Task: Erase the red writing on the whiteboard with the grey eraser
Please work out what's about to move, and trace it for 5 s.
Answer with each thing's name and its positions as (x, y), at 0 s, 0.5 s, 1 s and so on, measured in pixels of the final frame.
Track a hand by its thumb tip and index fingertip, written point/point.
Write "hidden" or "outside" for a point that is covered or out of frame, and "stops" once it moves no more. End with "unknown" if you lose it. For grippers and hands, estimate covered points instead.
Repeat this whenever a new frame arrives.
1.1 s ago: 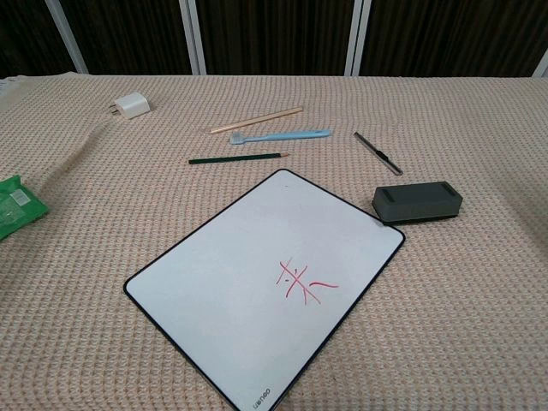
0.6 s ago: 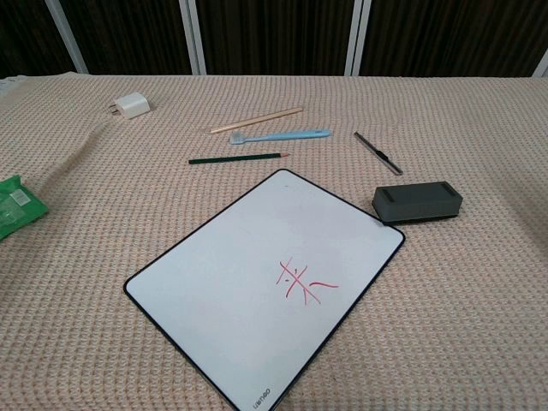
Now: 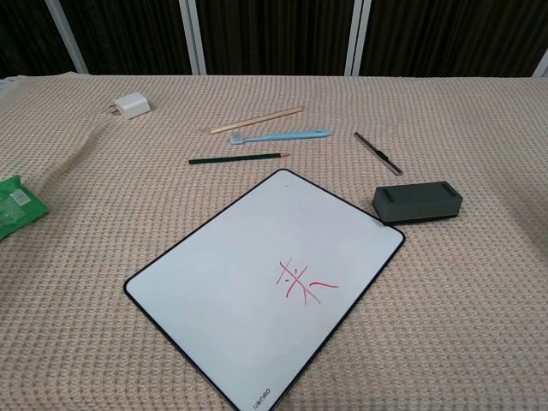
grey eraser: (417, 203) (417, 203) (417, 203) (417, 203) (417, 203) (405, 197) (368, 192) (313, 229) (300, 260) (308, 282) (310, 261)
right robot hand: outside outside (496, 211)/(434, 123) (434, 206)/(387, 150) (420, 212)/(387, 175) (401, 206)/(378, 181) (364, 201)/(341, 176) (309, 240)/(285, 214) (297, 274)/(270, 245) (308, 299)/(278, 269) (307, 278)/(281, 247)

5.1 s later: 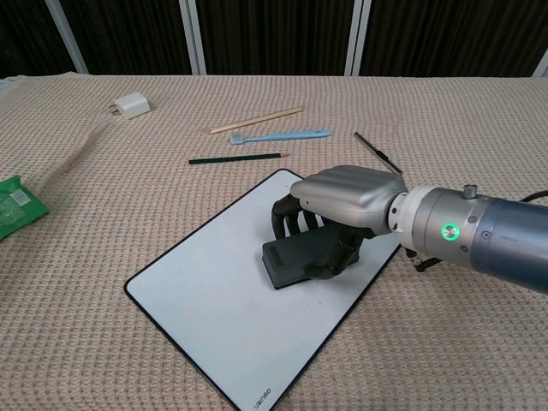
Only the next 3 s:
grey eraser: (311, 254) (313, 241) (356, 264) (417, 262) (465, 215) (490, 212) (490, 212)
right robot hand: (306, 271)/(281, 241) (307, 257)/(286, 226) (356, 282)/(328, 249) (417, 282)/(387, 247) (459, 228)/(436, 195) (491, 220)/(460, 166) (500, 218)/(453, 131)

